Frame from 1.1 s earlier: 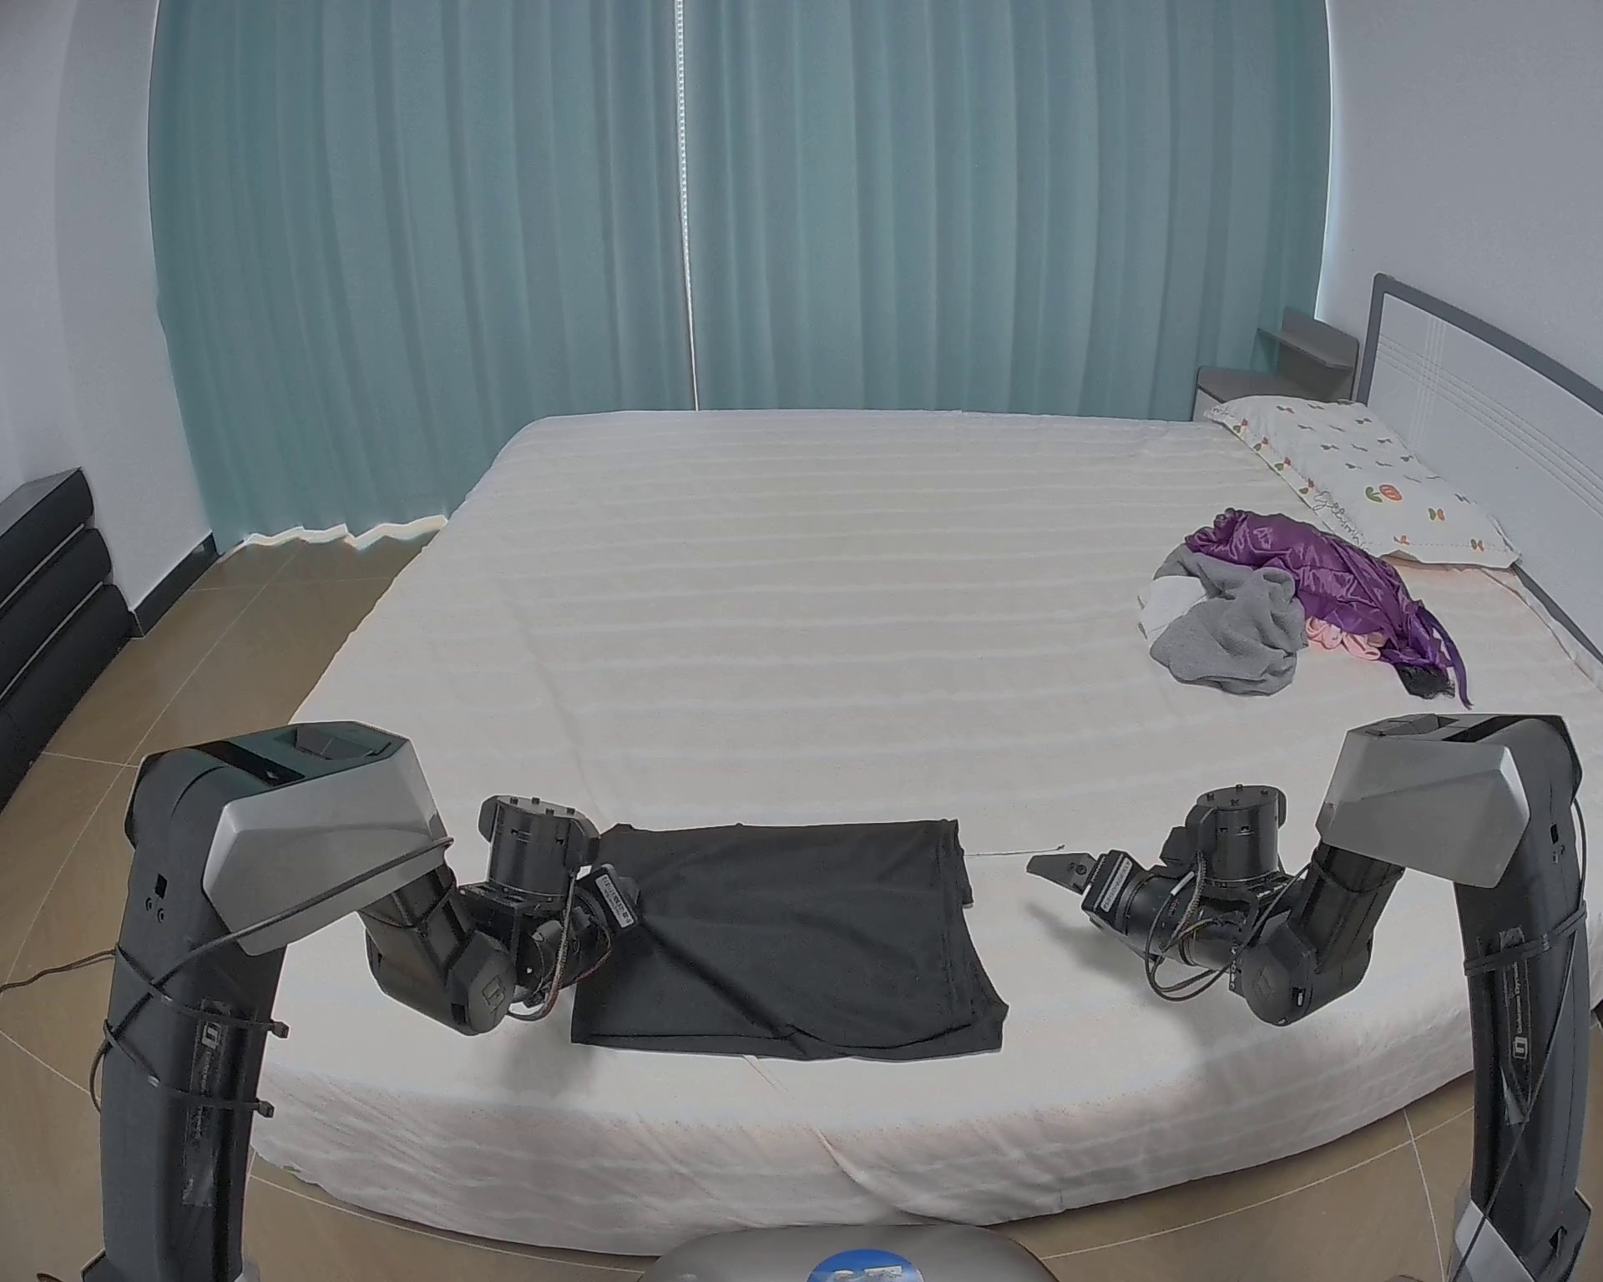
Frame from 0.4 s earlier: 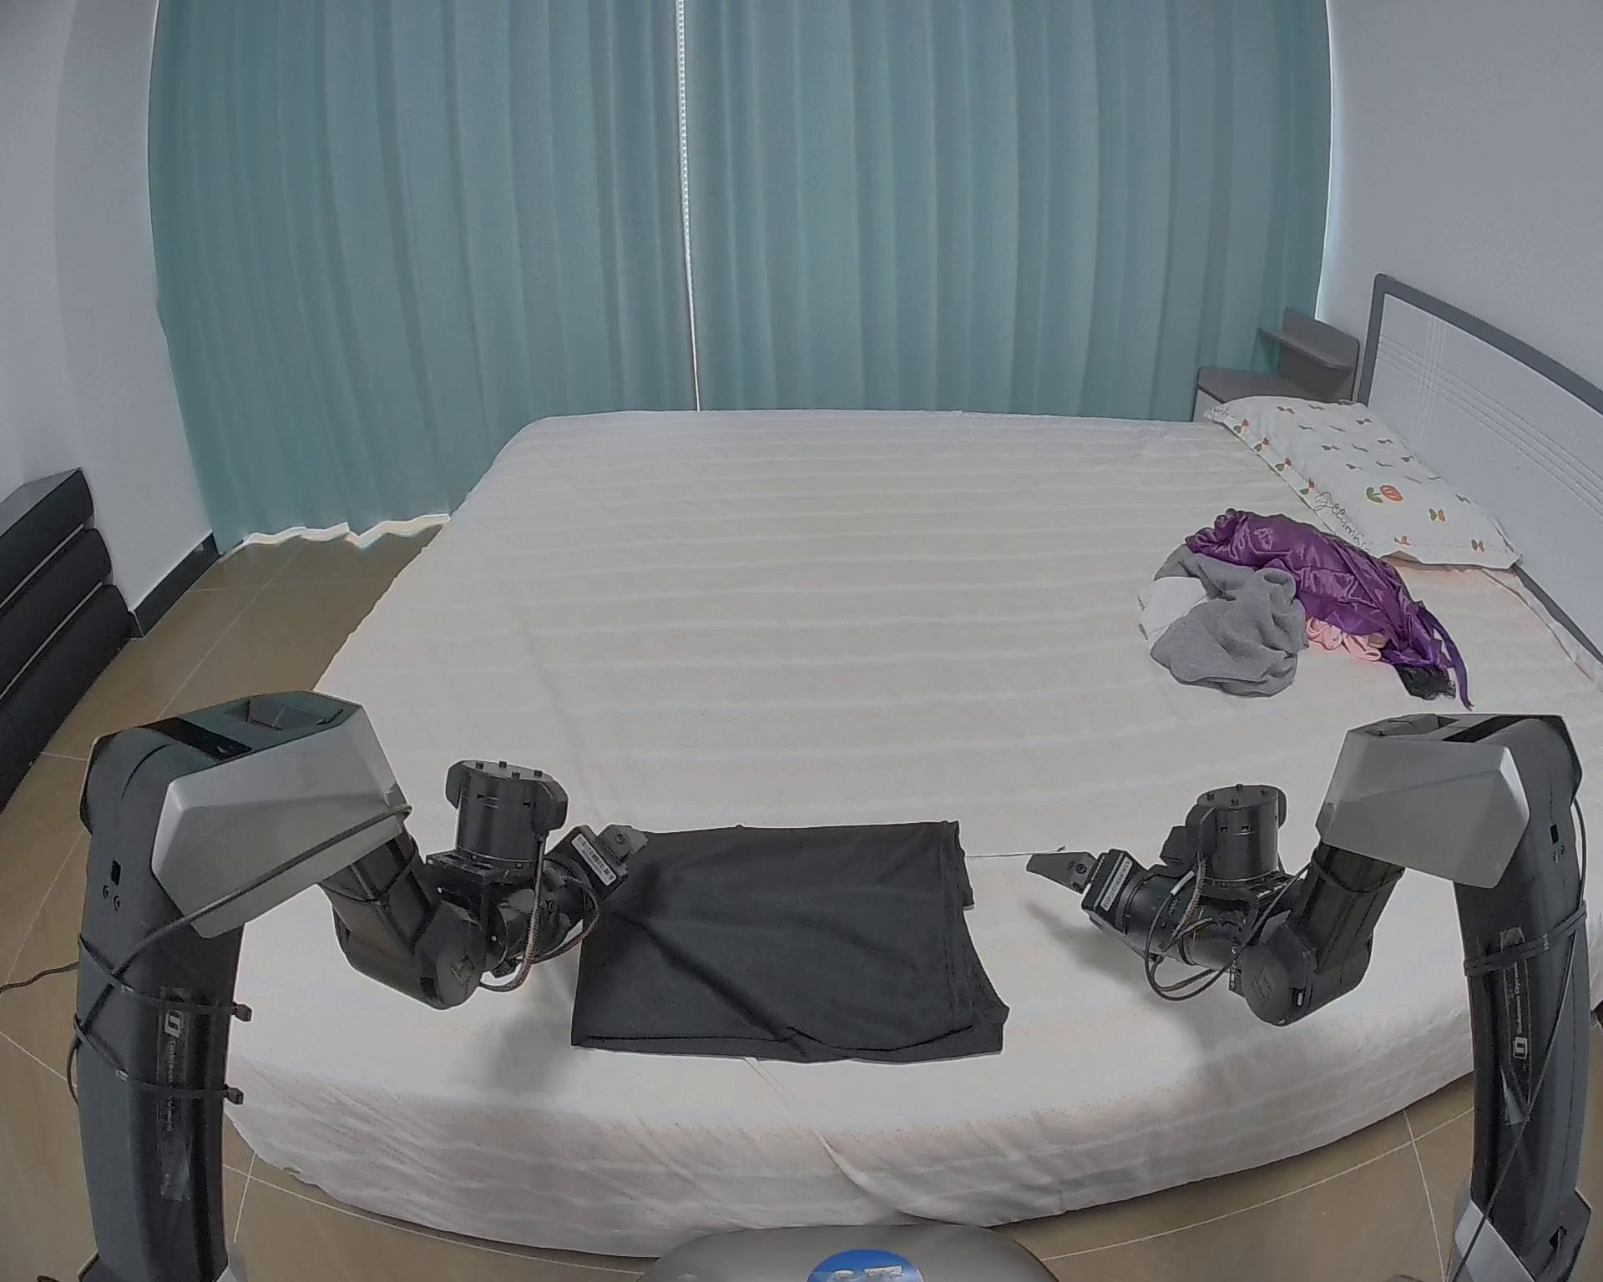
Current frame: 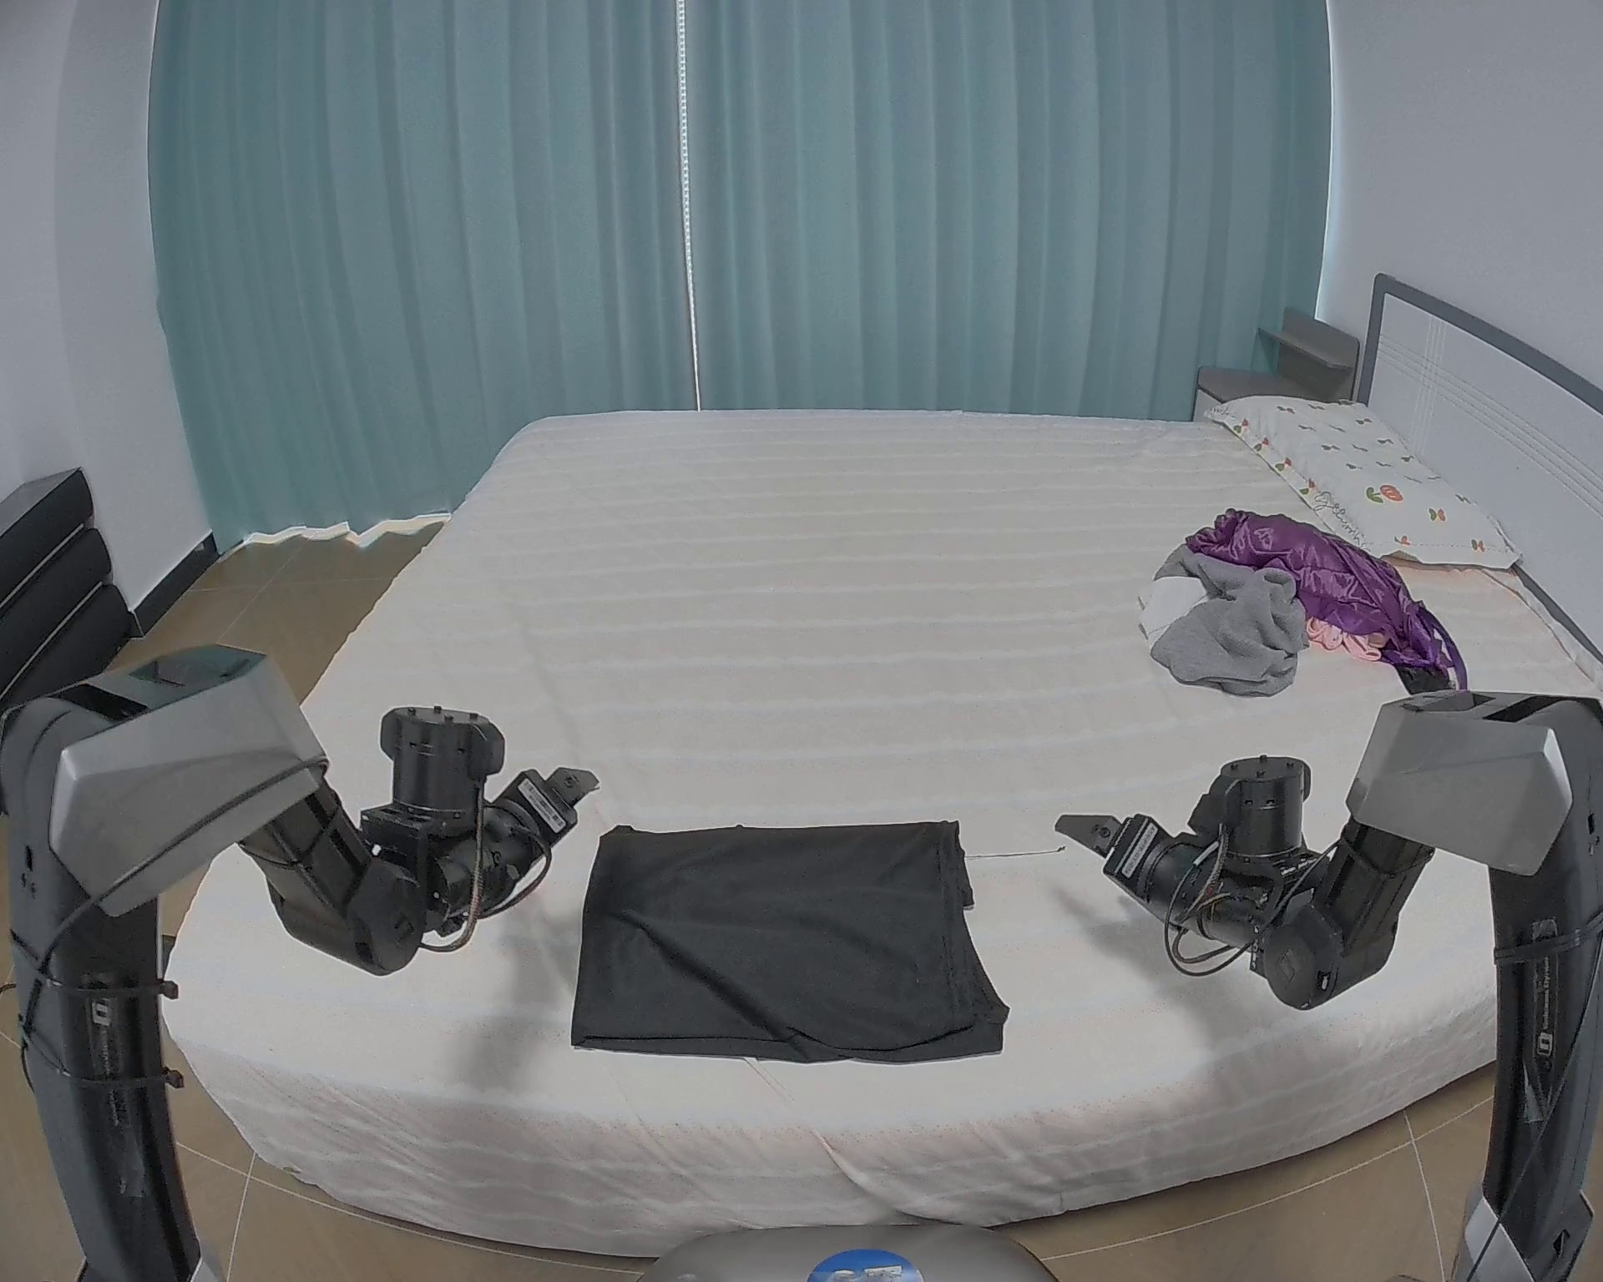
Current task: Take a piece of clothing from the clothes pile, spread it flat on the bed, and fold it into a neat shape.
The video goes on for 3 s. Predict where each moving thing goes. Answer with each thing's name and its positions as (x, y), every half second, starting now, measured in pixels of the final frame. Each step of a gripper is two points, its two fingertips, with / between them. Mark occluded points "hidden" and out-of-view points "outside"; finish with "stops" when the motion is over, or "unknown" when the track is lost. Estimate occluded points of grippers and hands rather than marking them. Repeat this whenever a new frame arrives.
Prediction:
robot's left gripper: (506, 845)/(579, 771) (356, 669)/(452, 603) (173, 626)/(299, 576) (18, 678)/(138, 639) outside/(19, 774) outside outside/(63, 1025)
robot's right gripper: (1069, 819)/(1133, 873) (1188, 694)/(1261, 744) (1384, 713)/(1464, 709) (1432, 957)/(1528, 885) (1526, 1008)/outside (1583, 1001)/outside (1526, 1056)/outside

